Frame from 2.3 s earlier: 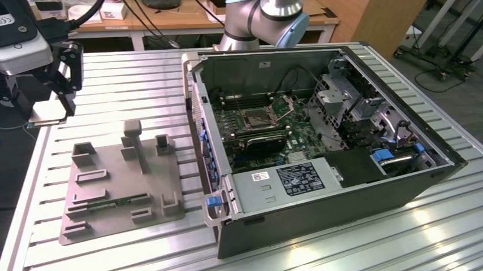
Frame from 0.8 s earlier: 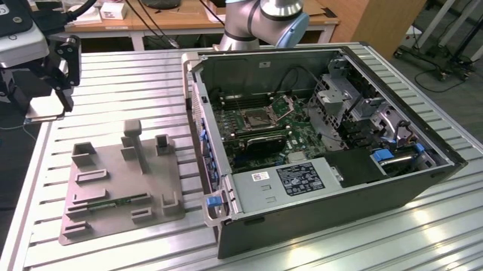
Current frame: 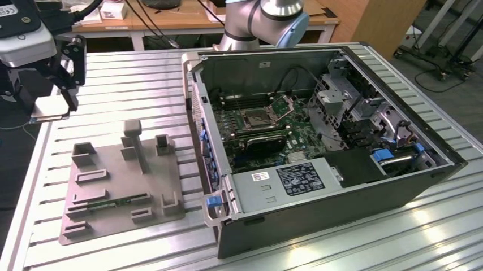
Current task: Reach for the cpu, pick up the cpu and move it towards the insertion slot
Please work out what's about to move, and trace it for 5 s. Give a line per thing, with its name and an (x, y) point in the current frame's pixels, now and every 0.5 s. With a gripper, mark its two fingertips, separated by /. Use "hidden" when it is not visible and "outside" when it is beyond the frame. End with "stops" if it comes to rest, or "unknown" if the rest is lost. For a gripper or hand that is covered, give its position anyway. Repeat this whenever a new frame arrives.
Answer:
silver square CPU: (51, 108) (49, 107) (48, 105) (51, 105) (57, 105) (61, 104) (64, 103) (66, 103) stops
black two-finger gripper: (29, 114)/(73, 109) (28, 113)/(72, 107) (27, 111)/(72, 105) (29, 111)/(74, 105) (36, 110)/(80, 105) (40, 109)/(84, 104) (43, 108)/(86, 104) (45, 108)/(88, 104) stops

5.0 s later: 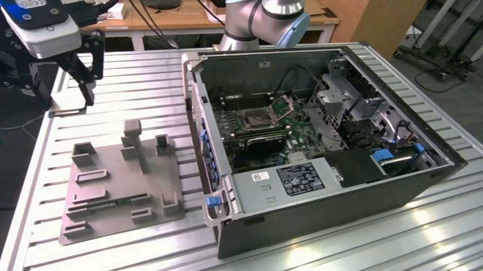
silver square CPU: (69, 102) (70, 102) (72, 102) (73, 102) (75, 102) (76, 102) stops
black two-finger gripper: (48, 108)/(91, 104) (49, 107)/(92, 104) (51, 107)/(94, 103) (52, 107)/(95, 103) (54, 107)/(97, 103) (55, 107)/(98, 103) (57, 107)/(99, 103) stops

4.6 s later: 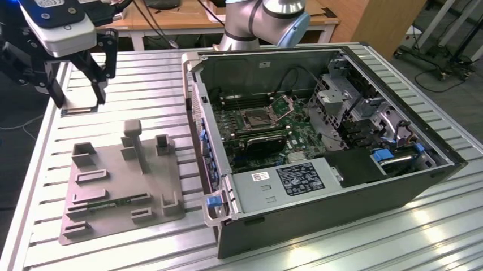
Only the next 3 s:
silver square CPU: (80, 102) (80, 101) (80, 100) (83, 100) (86, 99) (88, 99) (90, 99)
black two-finger gripper: (60, 106)/(102, 102) (59, 105)/(101, 102) (60, 104)/(102, 101) (63, 104)/(105, 101) (66, 104)/(107, 101) (68, 103)/(109, 100) (70, 103)/(111, 100)

